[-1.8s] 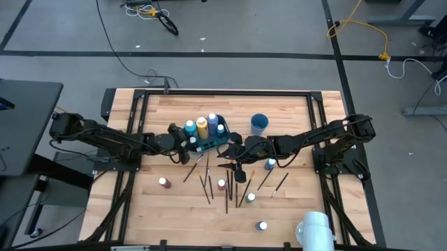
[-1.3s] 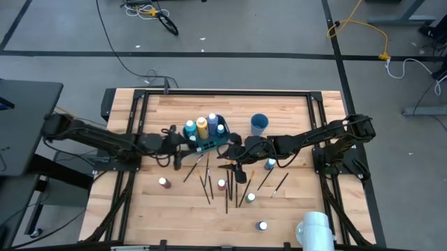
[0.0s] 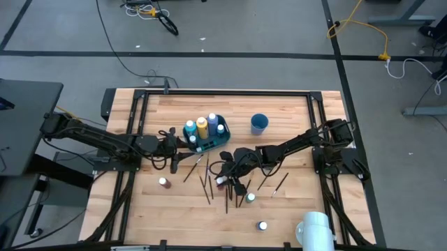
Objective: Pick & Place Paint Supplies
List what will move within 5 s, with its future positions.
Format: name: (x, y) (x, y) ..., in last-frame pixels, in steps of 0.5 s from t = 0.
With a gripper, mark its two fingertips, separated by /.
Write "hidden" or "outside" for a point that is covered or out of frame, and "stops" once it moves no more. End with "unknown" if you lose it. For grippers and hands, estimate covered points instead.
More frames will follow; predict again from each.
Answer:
small crimson paint bottle: (221, 183) (205, 146) (203, 140) stops
small red paint bottle: (165, 183) (165, 183) (165, 183) (165, 183) (165, 183) (165, 183) (164, 183) (166, 182) (176, 178) (189, 164) (194, 149)
robot's left gripper: (194, 147)/(194, 153) (194, 145)/(195, 152) (194, 145)/(195, 151) (194, 145)/(195, 152) (193, 159)/(192, 166) (178, 185)/(173, 191) (174, 184)/(169, 192) (167, 180)/(164, 188) (176, 174)/(174, 180) (194, 154)/(194, 160) (198, 142)/(199, 147)
robot's right gripper: (217, 186)/(215, 181) (198, 141)/(200, 136) (200, 140)/(202, 136) (199, 140)/(202, 133) (196, 141)/(199, 134) (195, 153)/(196, 146) (195, 154)/(196, 146) (195, 154)/(196, 146) (194, 155)/(195, 148) (196, 157)/(196, 149) (218, 145)/(220, 137)

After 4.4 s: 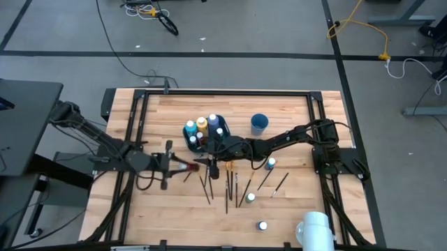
small red paint bottle: (189, 167) (193, 152) (197, 145) stops
robot's left gripper: (190, 162)/(190, 168) (198, 142)/(199, 147) (199, 140)/(200, 146) (200, 138)/(201, 144) (195, 142)/(196, 148) (199, 144)/(200, 151) (202, 141)/(203, 150) (202, 139)/(203, 149) (191, 140)/(192, 151) stops
robot's right gripper: (194, 159)/(194, 151) (218, 145)/(219, 137) (219, 144)/(220, 137) (219, 144)/(220, 137) (219, 145)/(220, 137) (218, 144)/(220, 137) (219, 146)/(220, 138) (223, 164)/(222, 156) (246, 160)/(247, 152) (263, 163)/(263, 156) (265, 165)/(265, 158)

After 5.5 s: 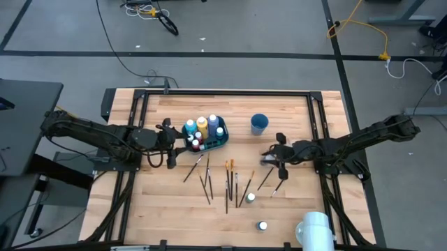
small blue paint bottle: (267, 160) (245, 150) (225, 140) (217, 137) (215, 137) (212, 135) stops
robot's right gripper: (261, 160)/(261, 155) (264, 143)/(264, 137) (215, 136)/(217, 131) (209, 133)/(211, 129) (209, 134)/(211, 129) (208, 133)/(211, 127) (205, 137)/(208, 129) (217, 157)/(216, 148) (238, 180)/(235, 171) (250, 193)/(245, 184) (254, 204)/(248, 197)

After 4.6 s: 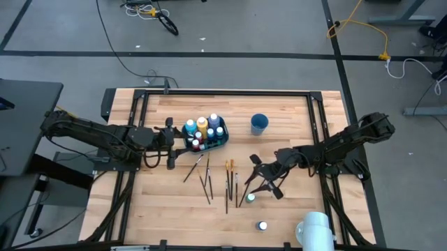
small green paint bottle: (250, 198) (250, 198) (250, 198) (249, 198) (249, 199) (235, 179) (218, 154) (208, 138) stops
robot's right gripper: (250, 193)/(245, 185) (253, 205)/(247, 197) (252, 204)/(246, 197) (252, 205)/(246, 198) (250, 203)/(246, 198) (227, 175)/(225, 168) (202, 137)/(205, 132) (203, 135)/(206, 130) (201, 135)/(205, 128) (207, 147)/(210, 140) (235, 181)/(233, 174)

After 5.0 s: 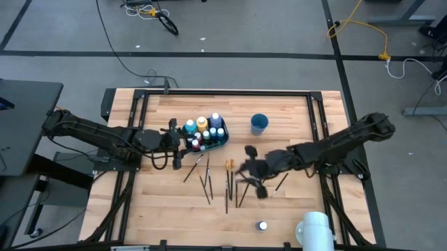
small navy paint bottle: (261, 226) (261, 226) (261, 226) (260, 225) (260, 225) (250, 208) (238, 187) (226, 167) (225, 155) (224, 144) (223, 135)
robot's right gripper: (235, 181)/(233, 174) (257, 209)/(252, 203) (257, 220)/(250, 214) (268, 233)/(261, 228) (264, 234)/(257, 229) (261, 231)/(255, 225) (259, 230)/(254, 226) (225, 170)/(225, 164) (219, 137)/(221, 132) (219, 134)/(221, 129) (219, 133)/(221, 129)

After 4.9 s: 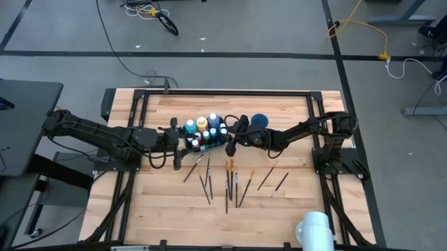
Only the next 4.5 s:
robot's right gripper: (219, 133)/(221, 129) (217, 139)/(218, 134) (217, 138)/(218, 133) (219, 138)/(221, 133) (218, 141)/(220, 136) (218, 143)/(220, 135) (219, 145)/(221, 137) (230, 154)/(232, 148) (232, 163)/(235, 158) (229, 165)/(232, 160)

